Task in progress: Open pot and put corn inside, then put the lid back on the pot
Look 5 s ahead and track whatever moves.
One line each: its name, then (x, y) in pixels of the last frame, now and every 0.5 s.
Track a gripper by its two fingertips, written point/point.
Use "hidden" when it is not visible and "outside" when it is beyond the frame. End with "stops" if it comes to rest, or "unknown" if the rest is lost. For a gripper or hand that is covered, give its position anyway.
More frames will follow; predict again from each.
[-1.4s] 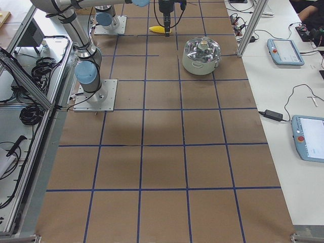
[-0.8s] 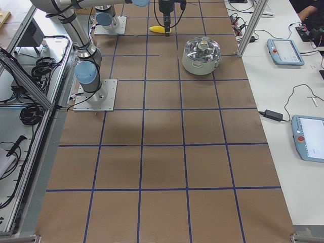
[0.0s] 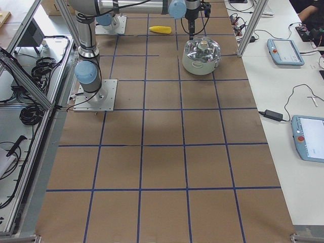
glass pot lid: (202, 49) (202, 49) (202, 49) (202, 49) (202, 49) (202, 49) (203, 46) (204, 42) (203, 39) (192, 39) (180, 39)
yellow corn cob: (160, 30) (160, 30) (160, 30) (160, 30) (160, 30) (160, 30) (161, 29) (162, 28) (164, 27) (172, 25) (180, 23)
robot's left gripper: outside outside outside (170, 0)/(170, 7) (169, 11)/(168, 18) (167, 22)/(166, 29) (165, 27)/(164, 34) (165, 29)/(165, 33) (168, 27)/(168, 29) (174, 20)/(174, 22) (184, 18)/(184, 20)
robot's right gripper: (190, 31)/(190, 40) (200, 32)/(201, 42) (206, 37)/(206, 46) (206, 40)/(206, 48) (203, 40)/(203, 48) (203, 41)/(203, 48) (203, 43)/(203, 48) (205, 41)/(206, 46) (206, 30)/(206, 35) (190, 17)/(190, 23) (176, 27)/(176, 32)

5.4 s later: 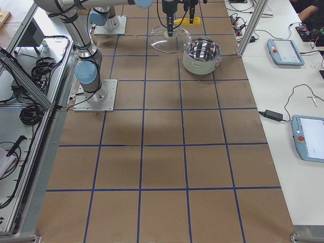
glass pot lid: (170, 39) (169, 40) (169, 40) (169, 40) (169, 40) (169, 40) (171, 41) (177, 41) (189, 43) (200, 44) (205, 45)
yellow corn cob: (187, 21) (193, 27) (199, 32) (202, 37) (202, 45) (202, 56) stops
robot's left gripper: (192, 23)/(192, 24) (199, 26)/(199, 28) (206, 32)/(207, 34) (206, 38)/(207, 40) (206, 40)/(207, 43) (207, 37)/(208, 44) (203, 35)/(204, 42) (195, 24)/(196, 32) (182, 6)/(183, 13) outside outside
robot's right gripper: (170, 31)/(170, 37) (170, 32)/(169, 37) (170, 32)/(169, 37) (170, 32)/(170, 37) (170, 32)/(170, 38) (170, 32)/(170, 38) (172, 32)/(172, 38) (178, 34)/(178, 39) (190, 35)/(191, 40) (202, 37)/(203, 42) (207, 38)/(208, 42)

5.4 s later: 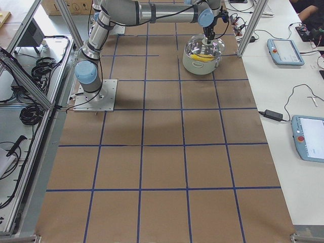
robot's right gripper: (207, 39)/(208, 44) (206, 41)/(207, 45) (205, 41)/(207, 46) (204, 42)/(206, 46) (204, 41)/(206, 46) (204, 41)/(206, 46) (204, 40)/(207, 46) (209, 39)/(211, 46) (193, 27)/(194, 35) (175, 23)/(175, 31) (171, 27)/(171, 35)

